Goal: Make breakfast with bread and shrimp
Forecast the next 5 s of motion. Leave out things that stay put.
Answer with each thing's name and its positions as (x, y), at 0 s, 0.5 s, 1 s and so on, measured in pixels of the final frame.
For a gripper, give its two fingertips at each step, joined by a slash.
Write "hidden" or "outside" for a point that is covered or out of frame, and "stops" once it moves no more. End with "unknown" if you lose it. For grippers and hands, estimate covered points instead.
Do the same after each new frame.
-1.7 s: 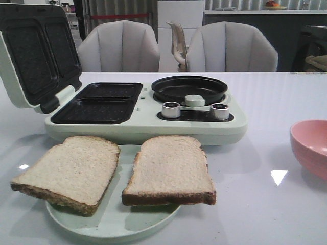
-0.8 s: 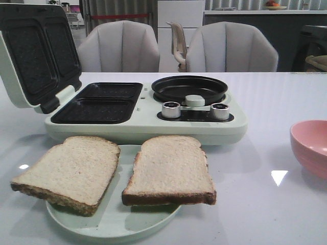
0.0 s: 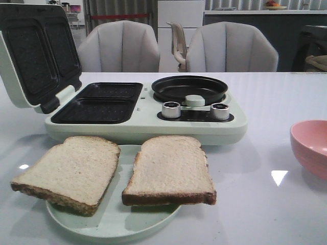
bread slice: (69, 173) (69, 173) (69, 173) (69, 173) (69, 173) (69, 173) (72, 169) (74, 152) (84, 88) (103, 53) (120, 59)
robot's left gripper: outside outside outside outside outside (27, 153)/(16, 203) (42, 155)/(36, 186) (34, 151)/(32, 164) (10, 40)/(12, 55) outside/(70, 4) (93, 27)/(94, 36)

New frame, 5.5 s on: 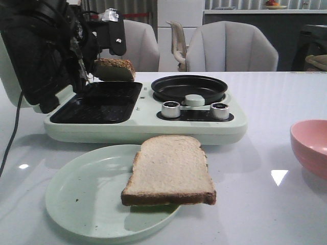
bread slice: (114, 70) (111, 82) (110, 85) stops
bread slice: (170, 171) (170, 171) (170, 171) (170, 171) (170, 171) (170, 171) (170, 171) (170, 171) (169, 173) (160, 138) (140, 58)
robot's left gripper: (90, 46)/(92, 53) (90, 45)/(96, 64) (67, 30)/(80, 49) outside outside stops
robot's right gripper: outside outside outside outside outside outside (309, 96)/outside (197, 144)/(227, 165) (183, 161)/(205, 177) (187, 142)/(200, 151) (158, 32)/(169, 46)

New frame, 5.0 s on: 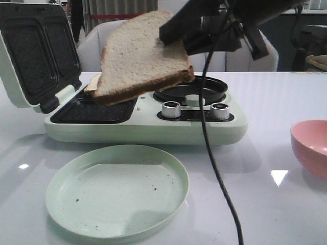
bread slice: (142, 58) (93, 56) (89, 91) (89, 101) (91, 105) stops
robot's right gripper: (160, 34)/(171, 48) (111, 40)/(122, 52) (105, 77)/(115, 87) (99, 75)/(121, 96) (132, 46)/(161, 58) (240, 16)/(282, 17) outside outside stops

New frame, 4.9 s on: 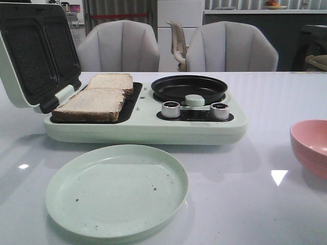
mint green sandwich maker lid: (38, 55) (41, 54) (67, 59) (92, 81) (97, 88) stops
pink bowl: (321, 148) (321, 148) (321, 148) (321, 148) (321, 148) (321, 148) (321, 148) (321, 148) (321, 148) (320, 143) (316, 118)
robot's left gripper: outside outside (21, 11)/(25, 6) outside outside outside stops

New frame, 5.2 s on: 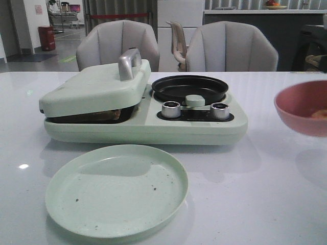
pink bowl: (314, 108) (253, 21) (220, 10) (200, 6) (219, 13) (281, 59) (319, 111) (317, 138) (318, 154) stops
shrimp: (322, 114) (257, 29) (223, 24) (192, 45) (199, 89) stops
shrimp: (317, 117) (247, 38) (217, 43) (178, 83) hidden hidden hidden hidden hidden hidden hidden
robot's right gripper: outside outside outside outside outside (320, 25)/outside outside outside outside outside outside

